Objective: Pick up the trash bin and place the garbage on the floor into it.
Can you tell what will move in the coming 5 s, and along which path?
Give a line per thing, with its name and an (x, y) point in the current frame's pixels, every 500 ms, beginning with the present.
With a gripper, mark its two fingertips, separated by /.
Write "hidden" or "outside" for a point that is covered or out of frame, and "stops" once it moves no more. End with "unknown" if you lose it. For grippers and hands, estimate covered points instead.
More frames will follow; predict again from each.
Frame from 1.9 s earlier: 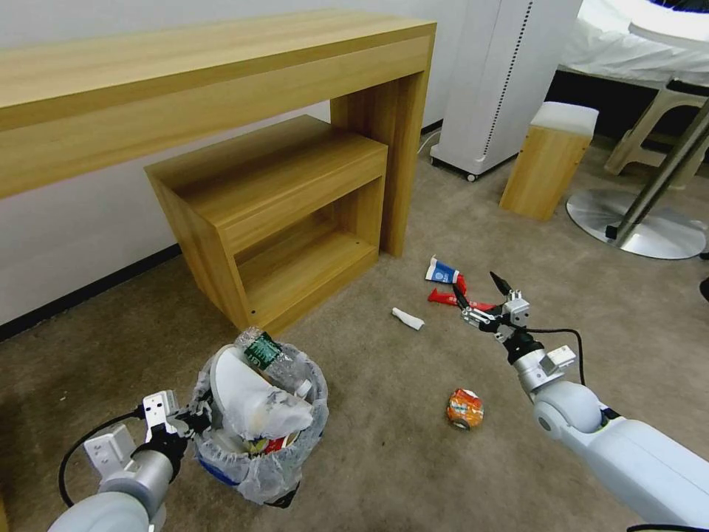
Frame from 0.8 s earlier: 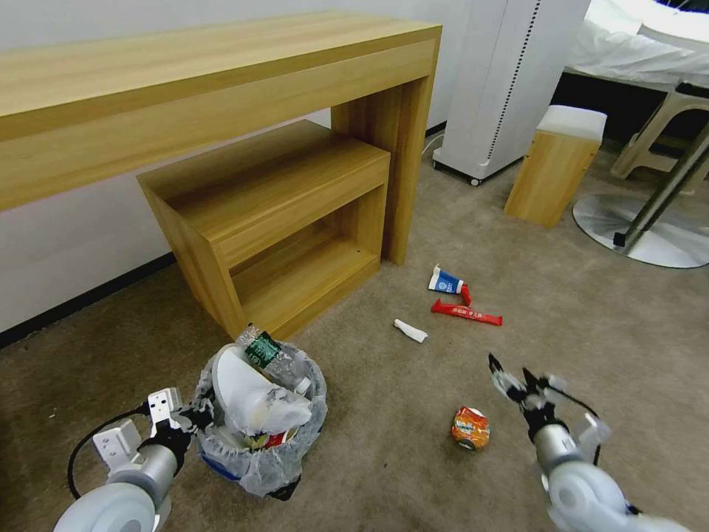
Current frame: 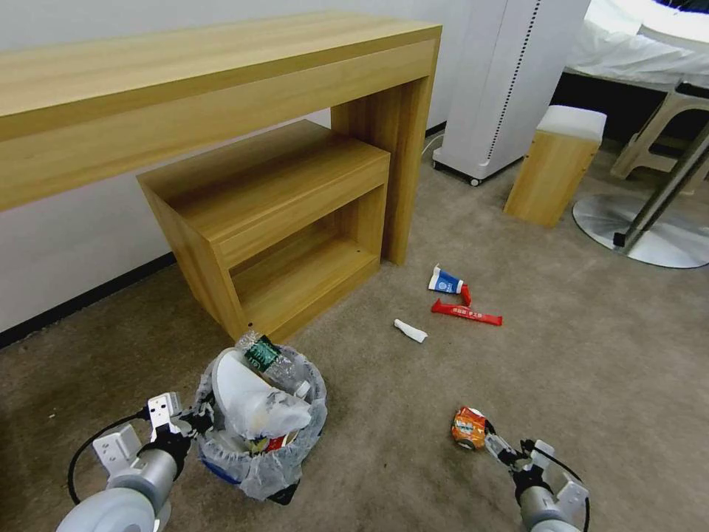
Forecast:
trash bin with plastic liner: (261, 422) (261, 421) (263, 420) (264, 418) (266, 419) (264, 417) (271, 411) (282, 399) stops
crushed orange can: (470, 428) (470, 428) (470, 428) (470, 428) (465, 426) (459, 393) (401, 276) (324, 304) (302, 327) (292, 349) (286, 364)
robot's left gripper: (214, 396)/(216, 396) (214, 395)/(215, 395) (213, 392)/(215, 391) (214, 394)/(215, 394) (217, 394)/(219, 393) (216, 393)/(217, 392) (222, 387)/(224, 386) (237, 371)/(239, 370) (236, 367)/(237, 366) stops
robot's right gripper: (522, 443)/(486, 422) (495, 433)/(463, 416) (504, 444)/(471, 427) (495, 434)/(464, 420) (478, 424)/(463, 418) (466, 396)/(465, 395) (412, 279)/(412, 279) (329, 296)/(329, 296) (313, 340)/(313, 341) (293, 360)/(293, 360) (300, 365)/(299, 366)

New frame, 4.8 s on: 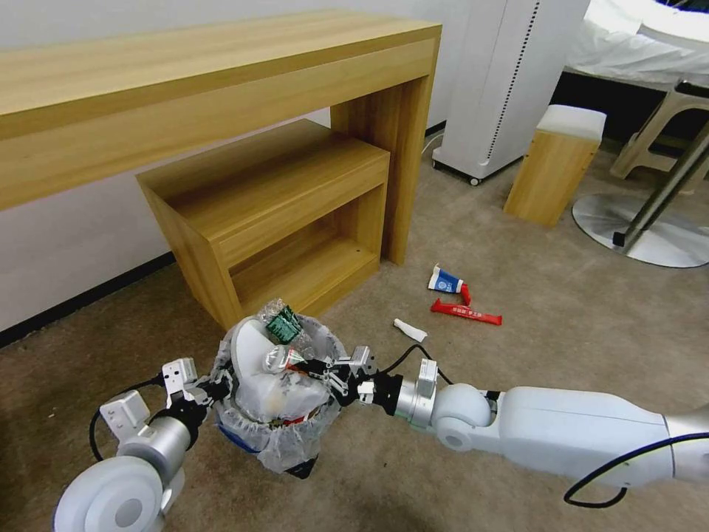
trash bin with plastic liner: (279, 393) (276, 397) (273, 400) (271, 403) stops
crushed orange can: (287, 362) (284, 366) (281, 370) (279, 373) stops
small white tube: (411, 330) (411, 330) (411, 330) (405, 330) (389, 328) (373, 326) (367, 328) (367, 333) (370, 366) stops
red wrapper: (466, 311) (466, 311) (466, 311) (459, 310) (442, 305) (425, 301) (418, 301) (419, 305) (427, 334) stops
robot's left gripper: (235, 363)/(236, 362) (235, 365)/(236, 365) (231, 368)/(232, 368) (225, 374)/(226, 374) stops
robot's right gripper: (298, 365)/(298, 365) (302, 348)/(293, 363) (344, 295)/(316, 325) (420, 253)/(384, 268) (488, 245)/(446, 248) (508, 256)/(463, 257) (497, 258)/(453, 263) (499, 260)/(454, 266) (494, 260)/(450, 266) (489, 260)/(446, 268) (489, 256)/(446, 266)

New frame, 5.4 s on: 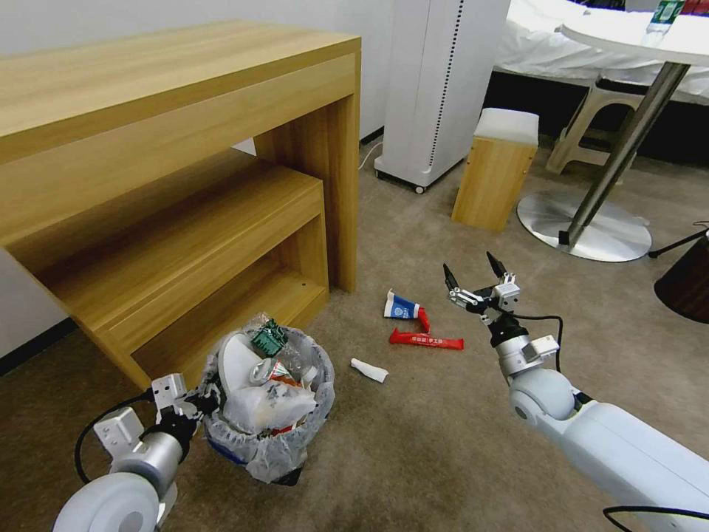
small white tube: (370, 370) (371, 383) (371, 383) (371, 383) (371, 383) (371, 383) (371, 383) (371, 383) (370, 384) (373, 384) (377, 365)
robot's right gripper: (489, 255)/(445, 267) (485, 254)/(442, 267) (477, 278)/(440, 298) (461, 337)/(437, 361) (444, 344)/(422, 365) (419, 352)/(397, 374) (382, 366)/(364, 388) (383, 376)/(367, 395) (384, 384)/(373, 398) (387, 385)/(380, 393) (393, 390)/(393, 390)

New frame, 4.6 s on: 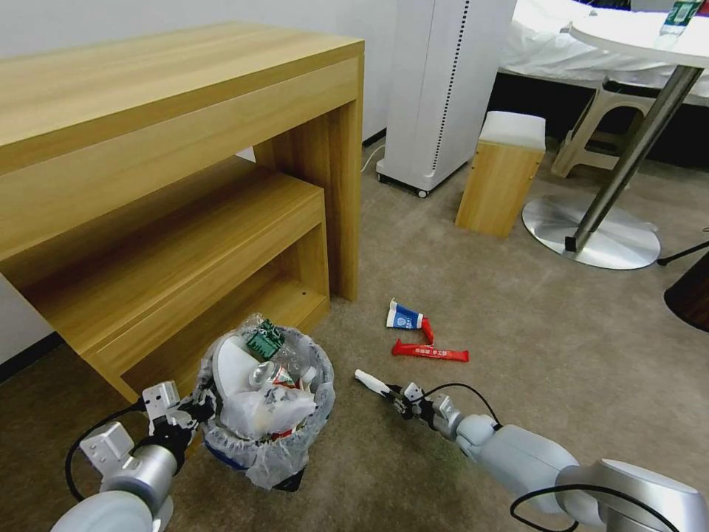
small white tube: (373, 383) (377, 360) (361, 325) (307, 304) (269, 329) (269, 350) (271, 359) (275, 360) (274, 361) stops
robot's left gripper: (217, 380)/(219, 380) (219, 379)/(221, 378) (218, 381)/(219, 380) (221, 372)/(222, 371) (220, 368)/(221, 368) (223, 365)/(224, 365) (225, 367)/(227, 366) (224, 371)/(225, 370) (220, 372)/(221, 372) stops
robot's right gripper: (387, 386)/(382, 393) (394, 389)/(394, 390) (383, 339)/(383, 339) (325, 309)/(325, 309) (292, 329)/(292, 329) (297, 359)/(297, 359) (297, 365)/(297, 365) (304, 347)/(299, 375) (318, 315)/(305, 369) (410, 256)/(375, 284) (522, 245)/(476, 253)

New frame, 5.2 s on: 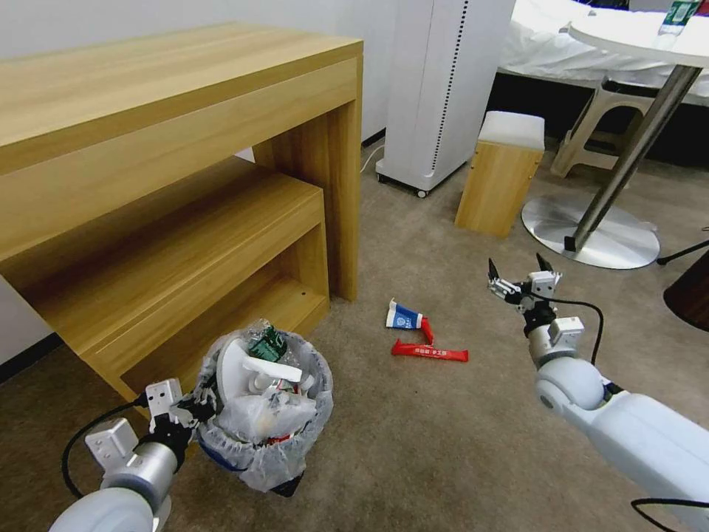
trash bin with plastic liner: (264, 411) (262, 419) (263, 421) (263, 422) (263, 424) (264, 423) (269, 427) (276, 434) (282, 434) (290, 433) (294, 427)
crushed orange can: (271, 385) (269, 392) (270, 393) (270, 395) (270, 397) (272, 396) (277, 400) (284, 408) (290, 408) (301, 409) (304, 401)
small white tube: (273, 369) (271, 376) (271, 378) (271, 379) (270, 381) (273, 380) (278, 383) (286, 391) (292, 392) (304, 393) (305, 385)
red wrapper: (430, 349) (419, 346) (405, 343) (400, 343) (399, 345) (402, 367) (403, 375) stops
robot's left gripper: (217, 378)/(219, 378) (215, 386)/(217, 385) (215, 388)/(216, 387) (213, 389)/(214, 389) (214, 391)/(215, 390) (215, 389)/(216, 388) (219, 390)/(220, 390) (227, 397)/(228, 397) (231, 396)/(233, 395) (243, 394)/(245, 394) (247, 385)/(249, 385)
robot's right gripper: (538, 255)/(490, 261) (552, 267)/(502, 271) (551, 259)/(500, 265) (543, 252)/(492, 261) (544, 254)/(493, 264) (539, 254)/(489, 265) (535, 256)/(485, 267) (534, 254)/(484, 266) (532, 253)/(481, 266) (529, 254)/(479, 267) (526, 260)/(477, 274)

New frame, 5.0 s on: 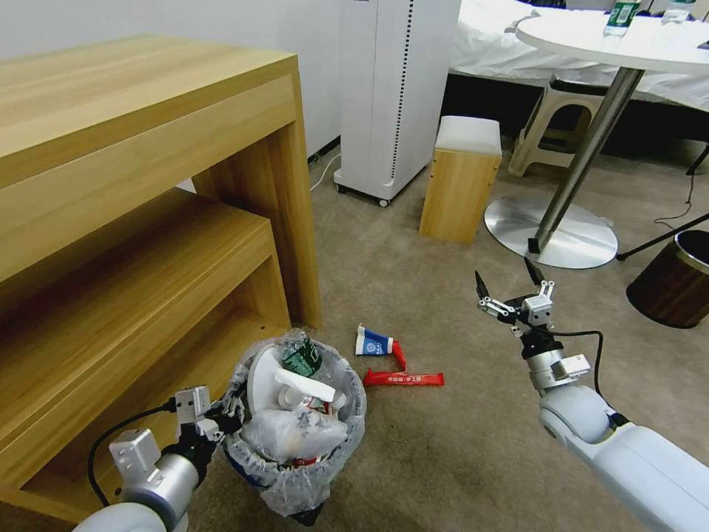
trash bin with plastic liner: (294, 427) (292, 426) (290, 426) (286, 423) (297, 410) (297, 416) (294, 415) (292, 409) stops
crushed orange can: (304, 401) (302, 400) (299, 400) (295, 399) (305, 386) (305, 390) (301, 389) (299, 384) stops
small white tube: (305, 385) (304, 383) (301, 383) (296, 382) (306, 371) (306, 375) (301, 375) (299, 369) stops
red wrapper: (403, 375) (403, 375) (403, 385) (403, 385) (403, 385) (403, 385) (403, 385) (403, 385) (403, 384) (401, 381) (387, 358)
robot's right gripper: (526, 260)/(477, 274) (525, 260)/(476, 273) (521, 260)/(472, 274) (499, 258)/(457, 281) (507, 305)/(477, 336) (483, 329)/(459, 359) (441, 347)/(422, 378) (416, 359)/(402, 389) (400, 374)/(388, 401) (398, 382)/(394, 391) (407, 377)/(407, 377)

